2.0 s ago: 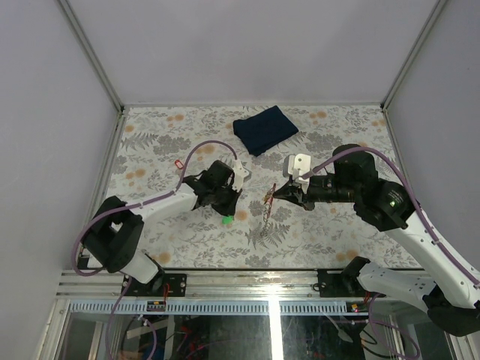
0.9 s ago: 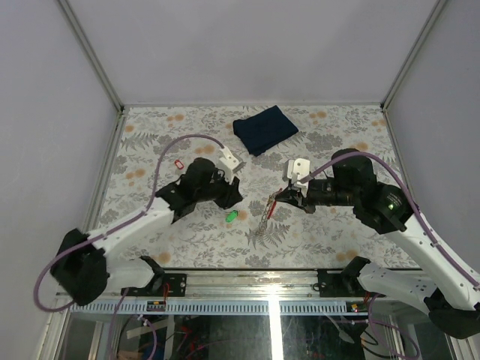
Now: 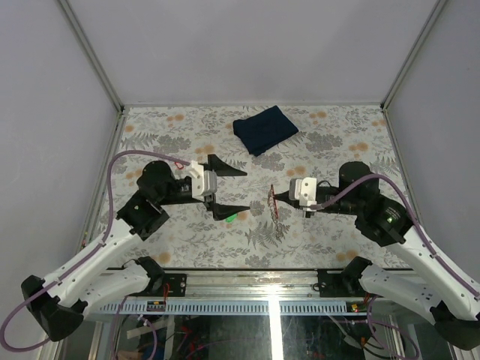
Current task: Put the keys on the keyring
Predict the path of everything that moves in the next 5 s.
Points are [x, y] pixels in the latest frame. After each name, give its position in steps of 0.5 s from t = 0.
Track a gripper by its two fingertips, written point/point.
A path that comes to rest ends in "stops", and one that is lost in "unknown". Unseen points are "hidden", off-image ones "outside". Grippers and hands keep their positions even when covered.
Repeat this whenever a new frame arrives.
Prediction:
red-handled metal keyring with dangling rings: [274, 205] [274, 199] [277, 201] [272, 197] [270, 198] [270, 199] [271, 204] [270, 209] [268, 213] [265, 217] [266, 216]
robot's left gripper: [248, 176]/[251, 207] [266, 197]/[265, 214] [267, 189]/[267, 202] [268, 191]/[268, 200] [270, 192]/[269, 197] [271, 193]/[270, 198] [271, 195]/[271, 196] [266, 199]/[266, 200] [265, 206]/[265, 207] [266, 213]/[266, 214] [266, 214]/[266, 215]
robot's right gripper: [274, 196]/[274, 196] [279, 189]/[279, 189] [272, 195]/[272, 195] [273, 193]/[273, 193] [272, 194]/[272, 194] [272, 194]/[272, 194] [271, 195]/[271, 195] [273, 199]/[274, 192] [270, 210]/[270, 203] [267, 214]/[267, 208] [264, 213]/[264, 211]

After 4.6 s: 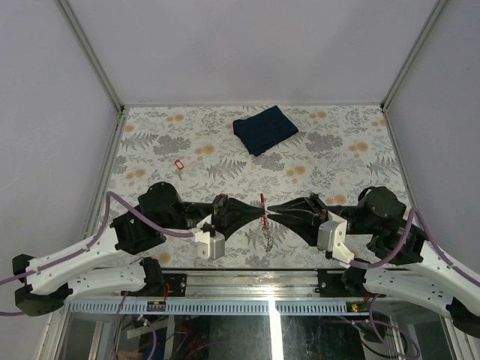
red-handled metal keyring with dangling rings: [265, 218] [266, 216] [268, 214] [273, 214] [277, 215] [279, 217] [275, 220] [276, 220] [276, 220] [274, 213] [267, 207]
key with green tag: hidden hidden hidden [232, 216] [232, 216] [232, 216] [230, 217] [231, 218] [235, 210] [238, 188] [246, 185]
robot's left gripper: [266, 214]/[266, 215] [266, 214]/[266, 215] [259, 195]/[260, 221] [237, 196]/[247, 215] [226, 200]/[242, 210] [228, 206]/[238, 211] [233, 207]/[239, 211] [236, 210]/[239, 212] [239, 205]/[239, 206] [239, 183]/[239, 184] [247, 175]/[247, 176]
robot's right gripper: [266, 214]/[266, 209] [264, 212]/[264, 212] [265, 209]/[265, 209] [277, 205]/[277, 205] [281, 206]/[281, 206] [279, 210]/[279, 210] [276, 214]/[276, 214] [275, 214]/[275, 214] [276, 214]/[276, 214] [276, 208]/[276, 208] [269, 203]/[269, 203]

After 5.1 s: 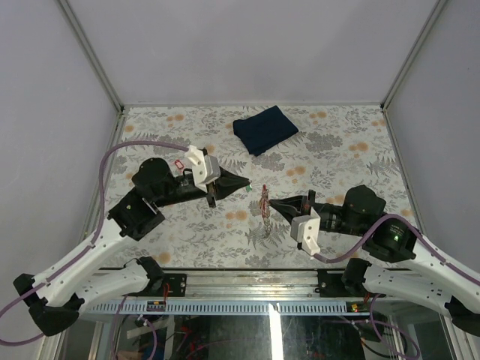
red-handled metal keyring with dangling rings: [265, 206] [263, 212] [266, 217] [263, 221] [259, 220] [256, 223] [249, 234] [249, 239] [253, 232] [253, 224] [252, 230]
key with green tag: [248, 186] [249, 206] hidden hidden [243, 204] [242, 203] [242, 204] hidden hidden hidden hidden
robot's left gripper: [250, 181]/[251, 182] [256, 200]/[256, 201] [252, 208]/[252, 209] [251, 212]/[251, 213] stops
robot's right gripper: [269, 202]/[269, 202] [269, 204]/[269, 204] [269, 210]/[269, 210] [263, 213]/[263, 213] [259, 214]/[259, 214] [255, 217]/[255, 217] [253, 223]/[253, 223] [252, 224]/[252, 224] [252, 221]/[252, 221] [254, 216]/[254, 216] [254, 216]/[254, 216]

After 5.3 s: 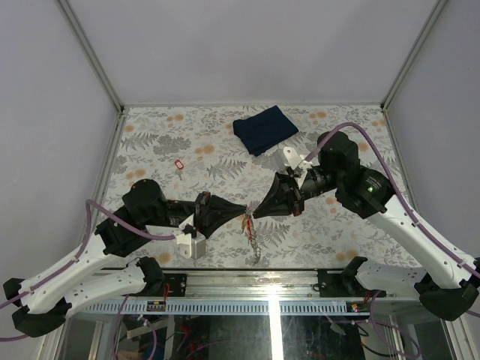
red-handled metal keyring with dangling rings: [251, 231] [249, 225] [252, 227] [254, 227] [254, 225] [256, 225] [255, 222] [255, 215] [255, 207] stops
key with green tag: hidden hidden hidden hidden hidden [248, 217] [249, 217] [249, 209] [250, 201] stops
robot's left gripper: [248, 211]/[248, 212] [248, 213]/[248, 214] [249, 215]/[249, 216] [248, 217]/[248, 218] [249, 216]/[248, 217] [249, 215]/[249, 216] [250, 216]/[250, 217] [250, 214]/[250, 214] [250, 207]/[249, 212] [247, 188]/[248, 192] [255, 192]/[255, 197]
robot's right gripper: [254, 215]/[254, 215] [253, 215]/[253, 215] [253, 215]/[253, 215] [254, 215]/[254, 215] [255, 213]/[255, 213] [256, 209]/[256, 209] [255, 208]/[255, 208] [256, 205]/[256, 205] [257, 192]/[257, 192] [262, 187]/[262, 187] [263, 192]/[263, 192]

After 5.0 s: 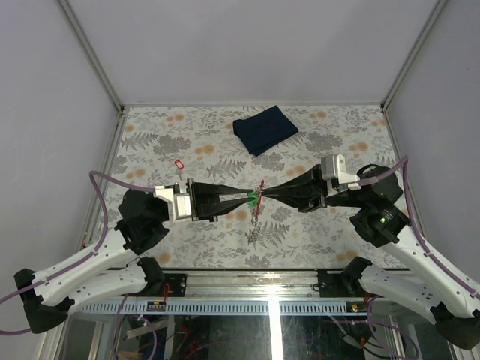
red-handled metal keyring with dangling rings: [258, 206] [260, 208] [261, 208] [262, 208] [256, 209] [246, 210] [232, 210] [237, 219] [241, 225] [240, 224] [237, 218]
robot's left gripper: [254, 191]/[255, 197] [255, 192]/[256, 198] [259, 191]/[260, 197] [262, 194]/[262, 197] [259, 198]/[259, 200] [250, 196]/[250, 197] [232, 197]/[232, 198] [234, 208]/[234, 209] stops
robot's right gripper: [263, 191]/[263, 191] [264, 194]/[264, 194] [264, 194]/[264, 194] [263, 195]/[263, 195] [265, 198]/[265, 193] [271, 203]/[271, 190] [263, 209]/[264, 197] [250, 204]/[251, 193] [243, 214]/[243, 204] [238, 212]/[238, 205] [236, 209]/[236, 209]

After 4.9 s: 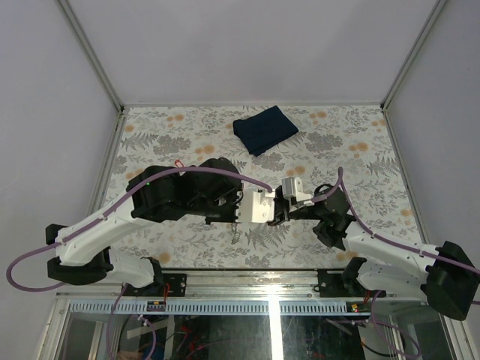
red-handled metal keyring with dangling rings: [237, 218] [241, 220] [248, 221] [250, 218] [252, 215] [256, 214] [259, 213] [259, 215] [260, 217] [260, 219] [256, 218]
key with green tag: hidden hidden [241, 208] [242, 207] [244, 206] [247, 206] [250, 204] [254, 208] [255, 210] [256, 212] hidden
robot's left gripper: [234, 208]/[234, 209] [229, 196]/[230, 214] [230, 196]/[233, 216] [245, 200]/[247, 211] [247, 205]/[247, 206] [247, 204]/[247, 205] [250, 202]/[251, 210] [249, 196]/[251, 206] [259, 204]/[260, 210] [259, 208]/[259, 210] [254, 203]/[254, 205]
robot's right gripper: [236, 209]/[236, 209] [242, 206]/[242, 206] [249, 204]/[249, 204] [252, 206]/[252, 206] [253, 207]/[253, 207] [255, 204]/[255, 204] [257, 199]/[257, 199] [258, 201]/[258, 201] [258, 204]/[258, 204] [258, 206]/[258, 206] [263, 211]/[264, 202]

